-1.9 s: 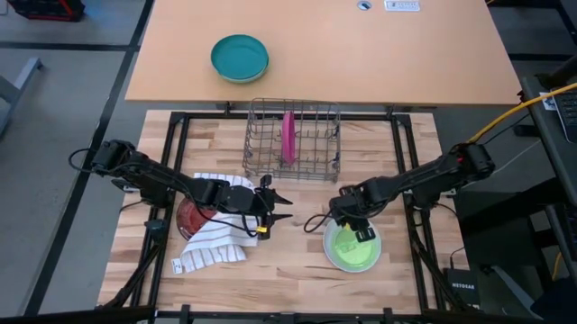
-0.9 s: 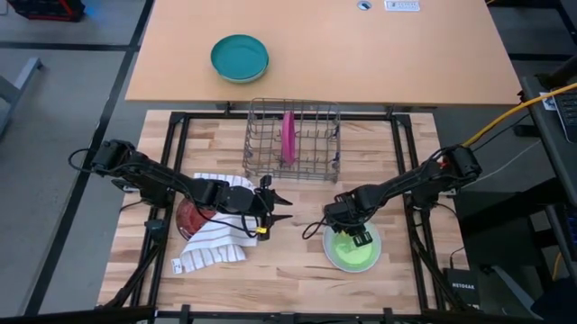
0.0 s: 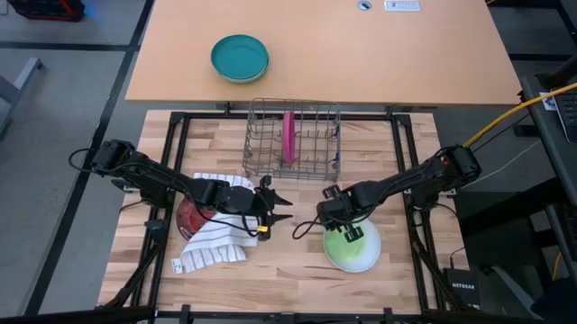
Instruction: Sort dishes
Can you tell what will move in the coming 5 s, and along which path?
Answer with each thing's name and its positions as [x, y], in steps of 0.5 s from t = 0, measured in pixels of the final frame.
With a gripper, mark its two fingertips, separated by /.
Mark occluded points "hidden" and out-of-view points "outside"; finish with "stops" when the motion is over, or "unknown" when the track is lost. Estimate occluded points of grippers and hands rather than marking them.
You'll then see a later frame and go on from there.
translucent green plate: [343, 240] [342, 212] [341, 183] [331, 149] [323, 131] [324, 127] [322, 135] [322, 139] stops
robot's left gripper: [292, 205]/[292, 215] [292, 205]/[292, 215] [287, 185]/[290, 194] [282, 181]/[285, 190] [282, 181]/[285, 190] [281, 176]/[285, 184] [280, 172]/[285, 179] stops
robot's right gripper: [334, 218]/[334, 218] [331, 189]/[331, 189] [336, 161]/[336, 161] [330, 117]/[330, 117] [317, 108]/[317, 108] [326, 100]/[326, 100] [322, 116]/[322, 116] [323, 117]/[323, 117] [321, 121]/[321, 121] stops

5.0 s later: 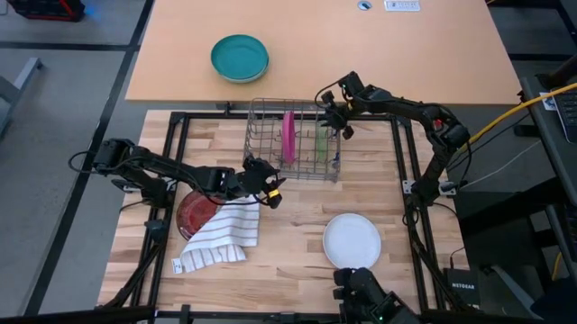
white plate: [352, 243] [352, 243] [352, 243] [352, 243] [352, 243] [352, 243] [352, 243] [352, 243] [359, 237] [345, 215] [323, 185]
robot's left gripper: [280, 171]/[285, 178] [280, 171]/[285, 178] [280, 171]/[285, 178] [279, 171]/[285, 178] [275, 172]/[280, 180] [275, 172]/[280, 180] [275, 173]/[280, 180] [275, 173]/[280, 180] [275, 173]/[280, 180] [264, 181]/[269, 188] [262, 183]/[266, 190]
robot's right gripper: [321, 126]/[319, 121] [331, 123]/[327, 118] [349, 121]/[346, 116] [355, 143]/[354, 138] [364, 193]/[361, 188] [355, 213]/[351, 209] [347, 218]/[342, 214] [346, 222]/[341, 217] [341, 220]/[341, 219] [329, 198]/[329, 198] [306, 160]/[306, 159]

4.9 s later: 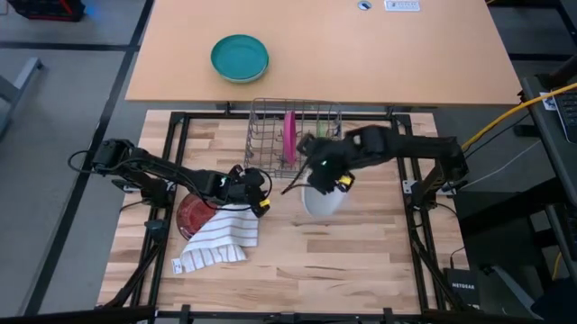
white plate: [325, 191] [317, 163] [309, 135] [305, 123] [306, 132] [306, 137] [304, 139] [301, 142] [300, 144] stops
robot's right gripper: [310, 168]/[309, 168] [295, 133]/[294, 133] [299, 98]/[298, 98] [303, 98]/[303, 97] [303, 109]/[303, 108] [305, 117]/[304, 117] [301, 109]/[301, 109] [295, 120]/[295, 119] [296, 123]/[294, 121] [300, 124]/[299, 122] [308, 123]/[307, 121]

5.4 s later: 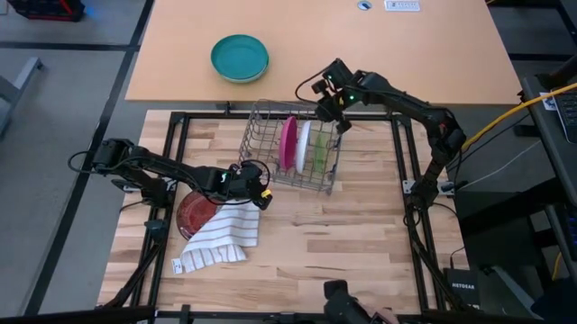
red flowered plate: [204, 215] [204, 215] [204, 215] [204, 215] [204, 215] [204, 215] [208, 218] [216, 222] [220, 223] [225, 223] [225, 224]
striped white towel: [221, 225] [221, 225] [221, 225] [221, 225] [221, 225] [221, 225] [227, 226] [236, 229] [239, 230] [243, 232] [243, 233]
robot's left gripper: [260, 179]/[266, 185] [257, 183]/[263, 189] [224, 177]/[230, 182] [202, 176]/[208, 183] [192, 190]/[198, 196] [191, 188]/[198, 192] [192, 193]/[198, 197] [196, 206]/[203, 209] [202, 206]/[209, 208] [210, 204]/[217, 206] [212, 203]/[218, 206]
robot's right gripper: [317, 118]/[315, 115] [336, 114]/[335, 111] [345, 127]/[344, 125] [342, 128]/[341, 126] [341, 127]/[340, 125] [340, 126]/[339, 124] [340, 126]/[339, 124] [338, 125]/[337, 123] [325, 145]/[323, 143] [306, 197]/[304, 195] [287, 228]/[284, 226]

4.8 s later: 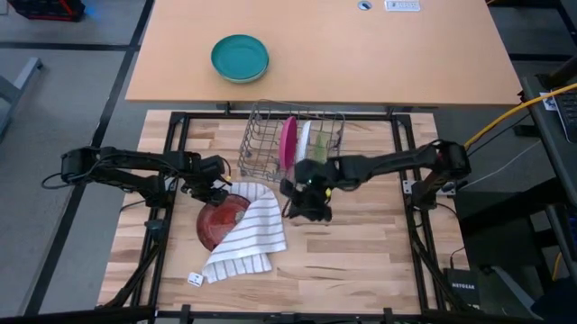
red flowered plate: [225, 223] [225, 224] [230, 230] [231, 237] [229, 243] [229, 244] stops
striped white towel: [243, 232] [243, 233] [247, 238] [247, 240] [243, 238] [243, 238] [243, 237] [244, 237] [241, 232] [234, 223] [235, 221]
robot's left gripper: [211, 203]/[217, 206] [212, 204]/[219, 205] [216, 210]/[223, 212] [219, 217]/[225, 220] [217, 218]/[223, 221] stops
robot's right gripper: [289, 218]/[287, 216] [283, 241]/[281, 239] [272, 244]/[270, 242] [263, 235]/[261, 233] [263, 229]/[262, 229] [261, 225]/[261, 225] [268, 246]/[267, 245] [265, 261]/[264, 260] [257, 244]/[257, 243] [257, 225]/[257, 224] [261, 207]/[261, 206]

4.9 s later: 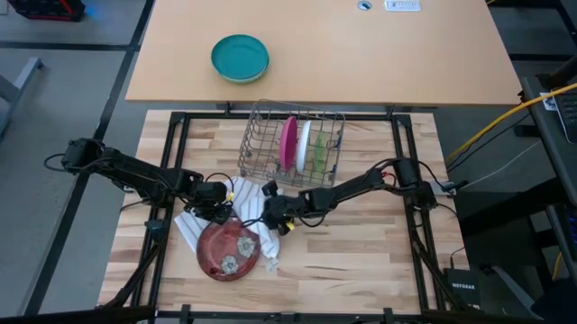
red flowered plate: [228, 248] [228, 248] [228, 248] [228, 248] [228, 248] [227, 248] [226, 248] [225, 248] [230, 243] [234, 239] [236, 235]
robot's left gripper: [216, 221]/[222, 223] [216, 221]/[222, 223] [216, 221]/[222, 223] [216, 221]/[222, 223] [217, 221]/[223, 223] [217, 221]/[223, 223] [216, 220]/[222, 222] [208, 228]/[215, 230] [207, 232]/[214, 234] [205, 236]/[214, 235] [210, 234]/[218, 231]
robot's right gripper: [260, 208]/[260, 207] [279, 206]/[278, 206] [280, 224]/[280, 223] [267, 257]/[266, 256] [261, 261]/[255, 256] [255, 253]/[249, 249] [251, 247]/[250, 246] [252, 244]/[251, 243] [254, 228]/[254, 228] [259, 222]/[259, 221] [260, 218]/[260, 217]

